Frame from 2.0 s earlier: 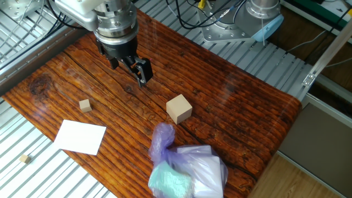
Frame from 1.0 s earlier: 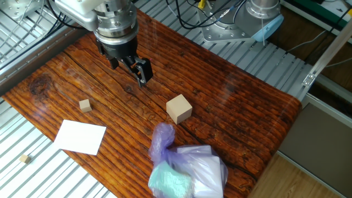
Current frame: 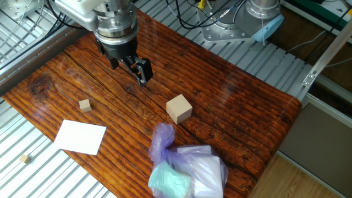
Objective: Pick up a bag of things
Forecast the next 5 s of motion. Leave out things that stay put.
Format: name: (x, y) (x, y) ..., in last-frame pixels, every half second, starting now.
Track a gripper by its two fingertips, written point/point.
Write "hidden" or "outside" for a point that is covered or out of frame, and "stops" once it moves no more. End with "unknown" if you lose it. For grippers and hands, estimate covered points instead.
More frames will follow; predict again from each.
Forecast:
gripper: (130, 77)/(129, 76) (114, 87)/(114, 87) (109, 90)/(109, 90) (111, 91)/(110, 91) (130, 95)/(129, 95) (143, 90)/(143, 89) (149, 85)/(149, 84) (155, 92)/(154, 92) (156, 106)/(156, 105) (157, 112)/(157, 112) (158, 114)/(158, 114)

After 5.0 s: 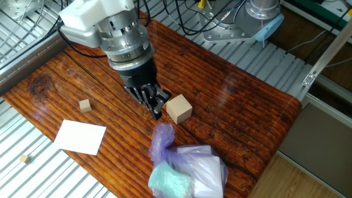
gripper: (158, 114)/(158, 114) (164, 112)/(164, 112) (173, 107)/(172, 107) (173, 103)/(172, 103) (172, 103)/(171, 103) (164, 107)/(164, 107) (160, 109)/(160, 109) (162, 111)/(162, 111) (172, 104)/(171, 104) (176, 103)/(176, 103) (171, 105)/(170, 105)

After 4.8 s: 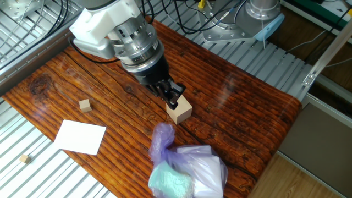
purple plastic bag of items: (186, 170) (186, 170) (186, 170) (186, 170) (186, 170) (186, 170) (186, 170) (186, 170) (186, 170) (184, 170) (172, 165)
gripper: (175, 104)/(175, 104) (169, 111)/(164, 109) (168, 128)/(156, 123) (162, 149)/(143, 140) (169, 153)/(149, 147) (174, 147)/(152, 143) (177, 149)/(156, 145) (180, 153)/(160, 148) (171, 154)/(170, 153) (163, 151)/(163, 151) (142, 138)/(142, 138)

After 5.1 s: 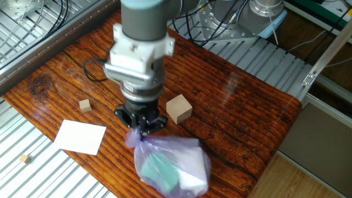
purple plastic bag of items: (170, 163) (162, 154) (157, 143) (156, 131) (156, 118) (155, 108) (154, 97) (153, 88) (158, 83) stops
gripper: (142, 137)/(141, 137) (141, 126)/(141, 126) (144, 114)/(143, 114) (147, 104)/(146, 104) (149, 93)/(148, 93) (151, 80)/(150, 80) (154, 66)/(153, 66) (157, 54)/(156, 53) (159, 47)/(159, 47) (157, 48)/(157, 47) (155, 48)/(155, 48)

